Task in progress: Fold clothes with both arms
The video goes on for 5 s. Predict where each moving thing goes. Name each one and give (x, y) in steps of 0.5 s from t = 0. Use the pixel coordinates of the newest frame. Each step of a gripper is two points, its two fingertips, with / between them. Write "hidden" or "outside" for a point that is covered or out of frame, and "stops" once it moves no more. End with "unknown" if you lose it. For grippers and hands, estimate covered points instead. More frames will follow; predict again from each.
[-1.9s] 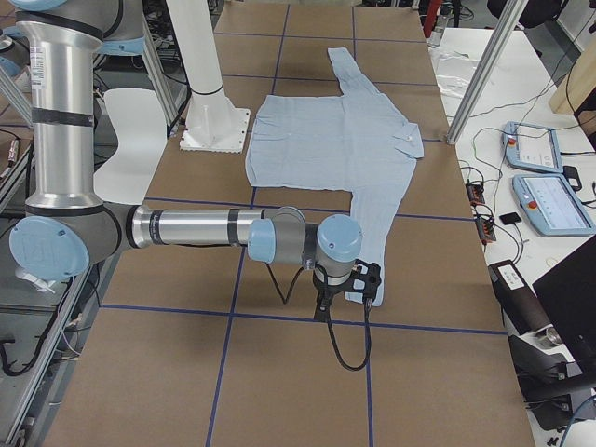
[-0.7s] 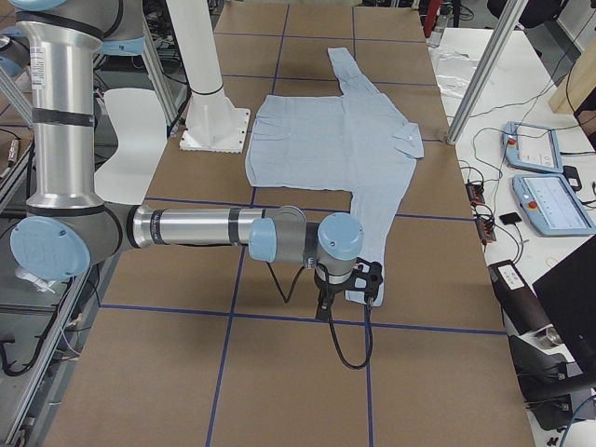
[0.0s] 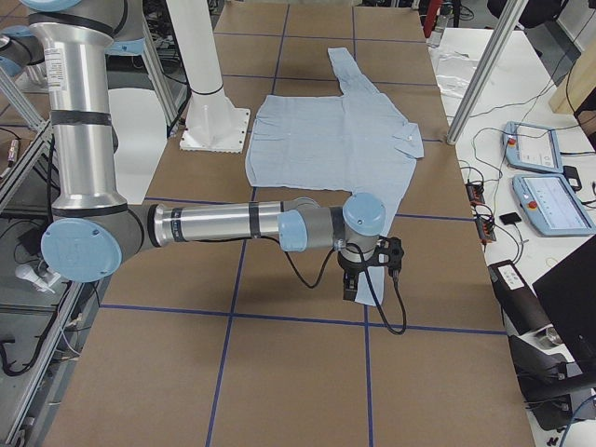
robot's right gripper: (350, 263)/(348, 294) (356, 271)/(357, 300) (359, 271)/(361, 299) (358, 276)/(360, 302) (358, 279)/(360, 301) (357, 282)/(358, 302) (357, 286)/(358, 303) (357, 288)/(358, 303) (356, 288)/(357, 302) (355, 290)/(356, 300) (357, 292)/(357, 297)

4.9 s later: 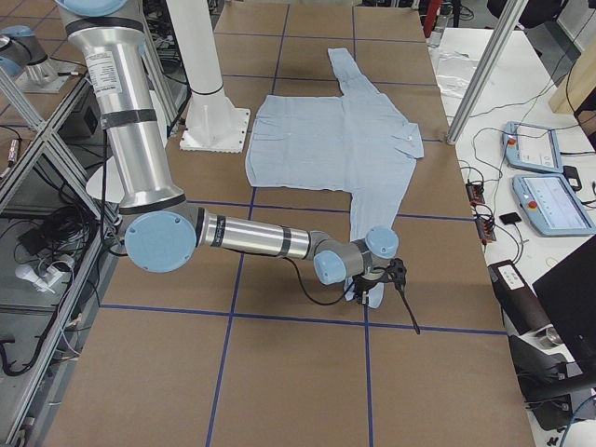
light blue long-sleeved shirt: (340, 155) (340, 155) (340, 155) (340, 153) (339, 151) (338, 147) (336, 142) stops
robot's right gripper: (356, 291)/(356, 298) (358, 291)/(359, 296) (358, 291)/(359, 296) (361, 290)/(361, 291) (375, 254)/(375, 254) (395, 180)/(395, 180) (387, 124)/(387, 124) (380, 96)/(380, 97) (373, 97)/(373, 97) (369, 101)/(369, 102) (362, 86)/(365, 100)

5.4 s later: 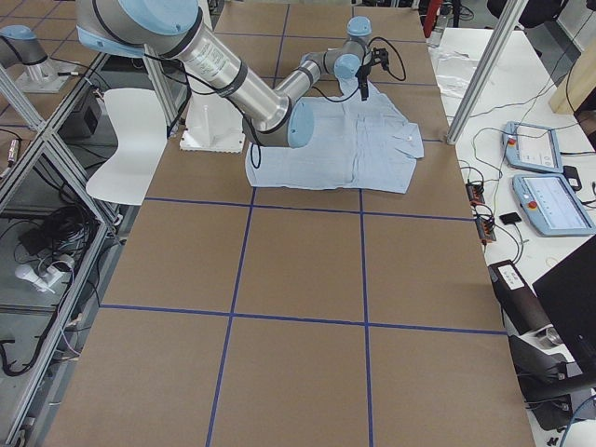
robot's left gripper: outside/(353, 5) (345, 21)/(346, 27) (336, 36)/(340, 42) (333, 44)/(337, 49) (333, 45)/(336, 50) stops
robot's right gripper: (360, 85)/(364, 101) (361, 104)/(363, 120) (356, 128)/(359, 145) (355, 133)/(358, 149) stops

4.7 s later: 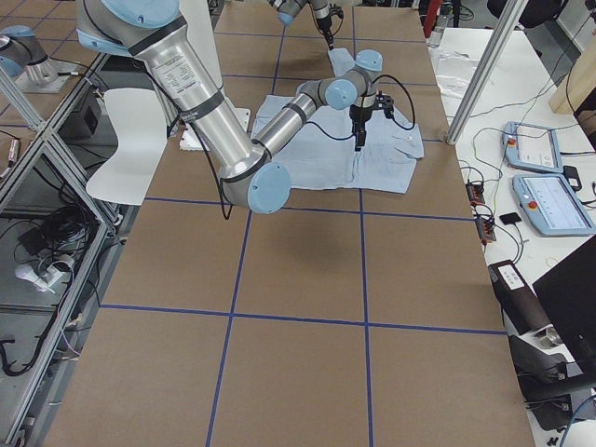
robot's left gripper: (331, 50)/(331, 50) (332, 49)/(332, 49) (344, 48)/(344, 48) (361, 47)/(361, 47) (368, 52)/(368, 53) (369, 77)/(369, 77) (361, 98)/(361, 98) (349, 132)/(349, 132) (325, 150)/(332, 152) (320, 142)/(331, 145) (316, 115)/(324, 120)
robot's right gripper: (354, 134)/(357, 151) (354, 136)/(357, 153) (355, 150)/(358, 167) (355, 171)/(359, 190) (352, 190)/(358, 209) (351, 196)/(356, 216) (351, 197)/(356, 217) (351, 199)/(356, 218) (350, 198)/(355, 218) (349, 193)/(354, 213) (339, 184)/(341, 206)

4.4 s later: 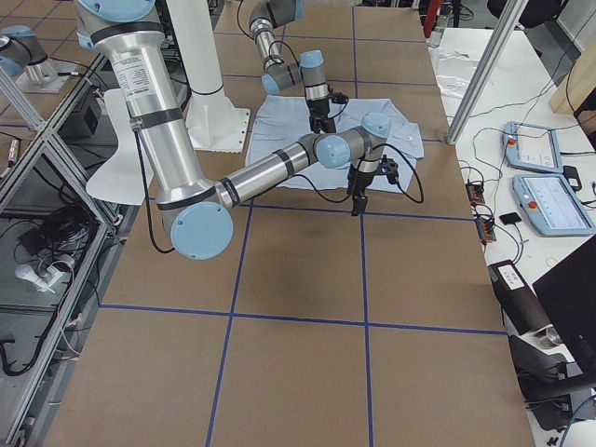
robot's left gripper: (320, 143)/(331, 147) (317, 119)/(325, 124) (312, 100)/(318, 105) (310, 94)/(315, 99) stops
robot's right gripper: (349, 194)/(354, 215) (341, 185)/(344, 206) (314, 179)/(313, 200) (284, 171)/(281, 191) (269, 170)/(266, 189) (265, 174)/(262, 191) (262, 177)/(260, 192) (261, 180)/(259, 190) (259, 182)/(259, 187) stops

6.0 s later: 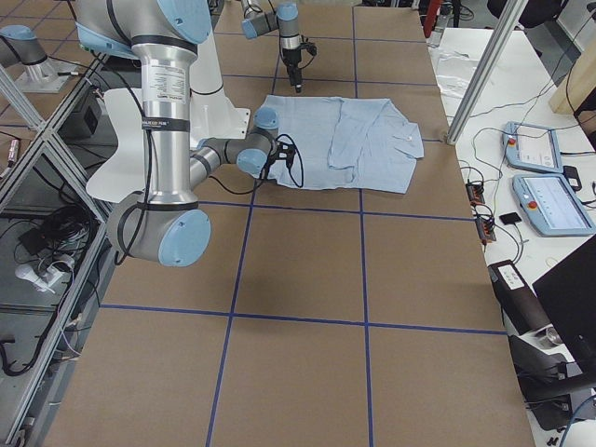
robot's left gripper: (293, 87)/(298, 93) (280, 89)/(284, 96) (275, 92)/(279, 99) (274, 95)/(277, 101) (273, 96)/(276, 102) (273, 97)/(275, 102) (273, 98)/(275, 101) (273, 99)/(274, 100) (274, 98)/(274, 98) (281, 94)/(281, 94) (292, 89)/(292, 89)
robot's right gripper: (265, 179)/(265, 179) (266, 176)/(266, 176) (267, 174)/(267, 175) (267, 175)/(267, 175) (267, 174)/(267, 175) (268, 174)/(268, 175) (268, 175)/(268, 175) (268, 175)/(268, 175) (271, 172)/(271, 173) (277, 170)/(277, 171) (282, 168)/(281, 169)

